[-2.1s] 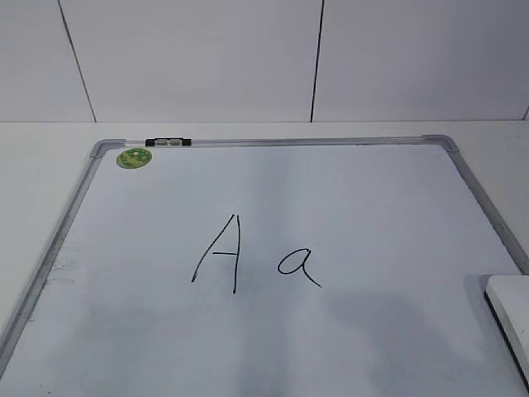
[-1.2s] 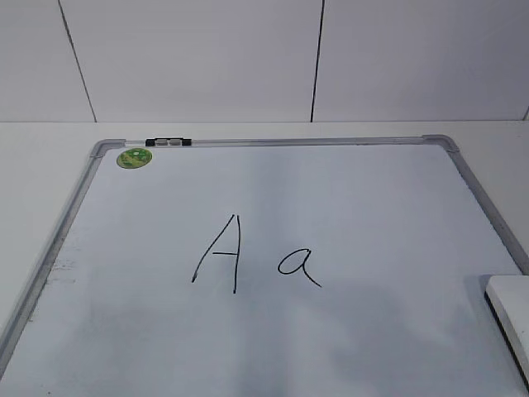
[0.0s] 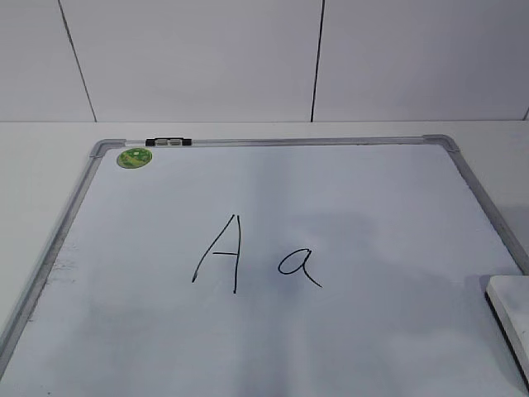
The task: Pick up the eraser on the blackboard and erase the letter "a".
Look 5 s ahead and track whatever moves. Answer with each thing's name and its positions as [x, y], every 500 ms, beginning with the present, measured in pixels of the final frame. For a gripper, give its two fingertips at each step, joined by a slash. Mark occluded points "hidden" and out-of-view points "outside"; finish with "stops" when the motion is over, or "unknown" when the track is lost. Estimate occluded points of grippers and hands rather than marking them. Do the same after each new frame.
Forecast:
robot's right gripper: outside outside outside outside [523, 357]/outside [519, 351]/outside [510, 342]/outside [514, 341]/outside [511, 352]/outside [510, 353]/outside [514, 351]/outside

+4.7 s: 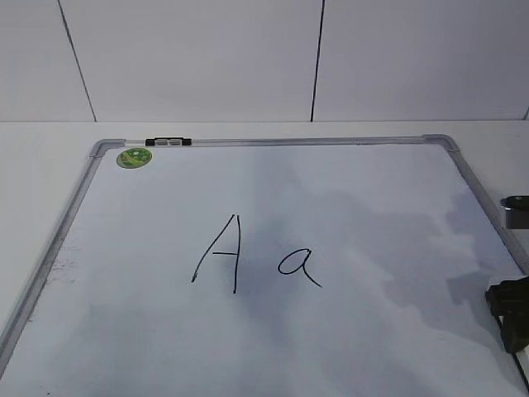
white board eraser: [527, 332] [527, 332] [527, 332] [527, 332] [527, 322] [516, 293] [484, 266] [455, 258] [431, 251] stops
robot's right gripper: [512, 353]/outside [514, 351]/outside [514, 351]/outside [514, 351]/outside [512, 334]/outside [496, 305]/outside [451, 265]/[507, 255] [407, 255]/[460, 241] [403, 257]/[455, 243] stops

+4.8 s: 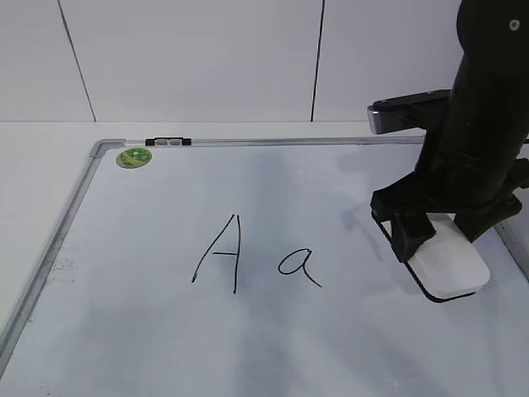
white board eraser: [431, 251] [428, 252] [425, 254] [421, 256] [421, 256] [402, 253] [380, 249] [358, 244] [348, 241] [350, 249] [344, 254]
robot's left gripper: outside outside outside [47, 213]/[68, 211] [66, 236]/[85, 234] [70, 238]/[84, 237] [78, 237]/[79, 237] stops
robot's right gripper: [403, 257]/[455, 243] [402, 257]/[453, 243] [396, 259]/[448, 246] [393, 261]/[444, 248] [394, 261]/[444, 248] [394, 261]/[444, 248] [392, 264]/[442, 250] [335, 253]/[380, 236] [327, 254]/[369, 236] [330, 261]/[372, 243] [325, 262]/[366, 246]

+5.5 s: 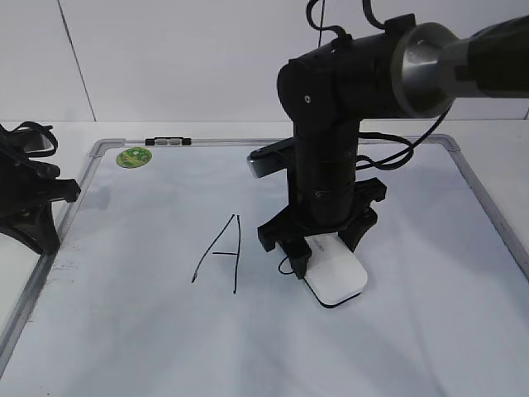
white board eraser: [322, 266] [303, 280] [312, 275] [328, 252] [349, 219] [388, 181] [453, 165] [488, 185] [496, 194] [486, 211] [485, 216]
robot's right gripper: [299, 275]/[340, 255] [281, 290]/[322, 265] [289, 285]/[330, 261] [316, 267]/[357, 246] [325, 223]/[368, 204] [364, 184]/[411, 168] [425, 166]/[476, 156] [463, 188]/[514, 181] [470, 201]/[519, 197] [462, 217]/[510, 213] [460, 227]/[507, 223]

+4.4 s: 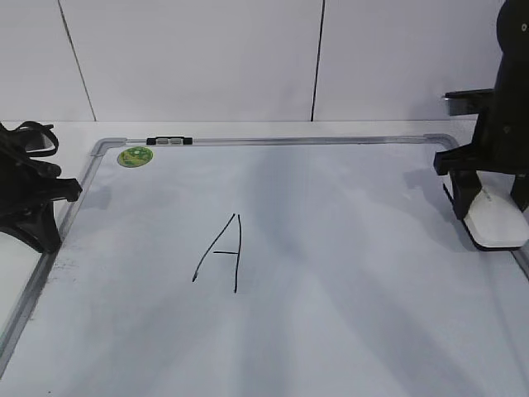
white board eraser: [487, 210] [485, 215] [484, 219] [484, 221] [484, 221] [484, 221] [482, 224] stops
robot's left gripper: [81, 236]/[84, 235] [81, 235]/[84, 235] [82, 235]/[84, 235] [82, 234]/[85, 234] [83, 234]/[85, 233] [83, 233]/[86, 233] [83, 233]/[86, 233] [83, 233]/[87, 232] [77, 225]/[98, 222] [61, 166]/[84, 164] [31, 131]/[57, 128]
robot's right gripper: [463, 215]/[511, 211] [460, 227]/[507, 223] [460, 227]/[507, 223] [460, 227]/[507, 223] [460, 227]/[507, 223] [460, 226]/[507, 223] [459, 226]/[509, 223] [457, 211]/[506, 208] [456, 207]/[506, 203] [465, 177]/[517, 175] [483, 128]/outside

